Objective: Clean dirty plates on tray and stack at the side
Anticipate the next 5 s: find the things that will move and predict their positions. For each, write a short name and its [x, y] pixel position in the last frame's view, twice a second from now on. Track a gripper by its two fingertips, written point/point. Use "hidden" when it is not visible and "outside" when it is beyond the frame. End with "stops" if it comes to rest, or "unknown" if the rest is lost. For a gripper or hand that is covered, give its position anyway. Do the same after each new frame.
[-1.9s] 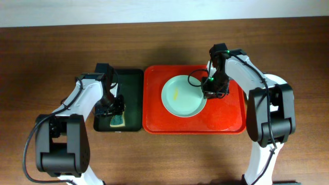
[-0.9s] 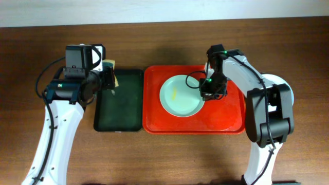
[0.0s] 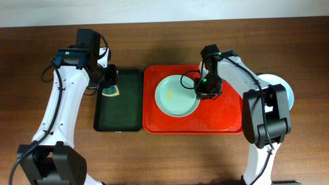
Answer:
pale green plate: [177, 96] [177, 96] [172, 98] [171, 99] stops
green and yellow sponge: [110, 85] [110, 85] [120, 87] [145, 90] [160, 97] [165, 97] [164, 96] [163, 100] [171, 102] [160, 95] [170, 101]
robot's left gripper: [110, 82]/[110, 82] [110, 83]/[110, 83] [110, 85]/[110, 85] [153, 89]/[153, 89] [159, 95]/[159, 95] [174, 100]/[174, 100] [163, 93]/[163, 93] [160, 98]/[160, 98] [172, 101]/[172, 101] [162, 93]/[162, 93] [171, 100]/[171, 100]
robot's right gripper: [197, 99]/[200, 99] [198, 98]/[199, 98] [193, 99]/[193, 99] stops

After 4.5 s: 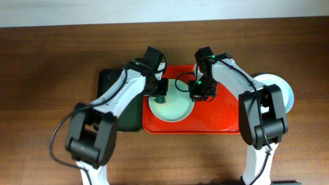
pale green plate: [171, 101] [172, 101] [172, 101] [171, 101] [171, 101] [171, 101] [170, 95] [162, 82] [137, 76] [126, 58] [114, 40]
green and yellow sponge: [160, 95] [170, 101] [161, 101] [133, 103] [122, 114] stops
robot's left gripper: [162, 93]/[162, 93] [171, 100]/[171, 100] [171, 95]/[171, 95] [125, 101]/[125, 101] [118, 114]/[124, 113] [98, 81]/[124, 76] [76, 78]/[103, 69] stops
robot's right gripper: [193, 101]/[193, 101] [193, 101]/[193, 101] [193, 101]/[193, 101] [193, 101]/[193, 101] [191, 101]/[194, 101] [189, 101]/[196, 101] [191, 102]/[191, 102] [184, 81]/[184, 81] [159, 73]/[159, 73] [151, 48]/[151, 48] [137, 37]/[137, 37]

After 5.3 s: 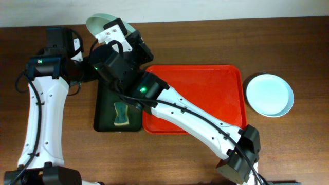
pale green plate: [114, 34] [114, 35] [138, 48] [189, 65] [241, 82] [270, 95] stops
robot's right gripper: [137, 33]/[137, 33] [138, 35]/[138, 35] [165, 47]/[165, 47] [243, 58]/[243, 58] [290, 95]/[290, 95] [287, 106]/[292, 110] [236, 89]/[259, 96] [219, 91]/[242, 93] [219, 91]/[242, 93] [217, 86]/[240, 89] [254, 37]/[291, 31]

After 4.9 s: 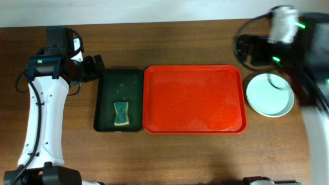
robot's left gripper: [76, 78]/[103, 69] [76, 78]/[103, 69] [76, 78]/[103, 69] [76, 78]/[103, 69] [76, 78]/[103, 69] [76, 78]/[103, 69] [76, 78]/[103, 69] [41, 90]/[78, 80] outside [33, 131]/[73, 130] [63, 111]/[94, 110]
robot's right gripper: [236, 38]/[267, 36] [300, 138]/outside [257, 127]/[299, 114] [235, 107]/[267, 100] [230, 112]/[256, 109] stops

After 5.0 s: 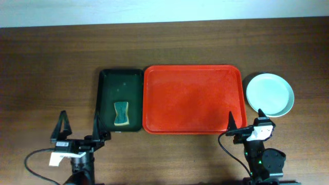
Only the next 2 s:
robot's left gripper: [63, 111]/[94, 110] [82, 119]/[108, 115] stops

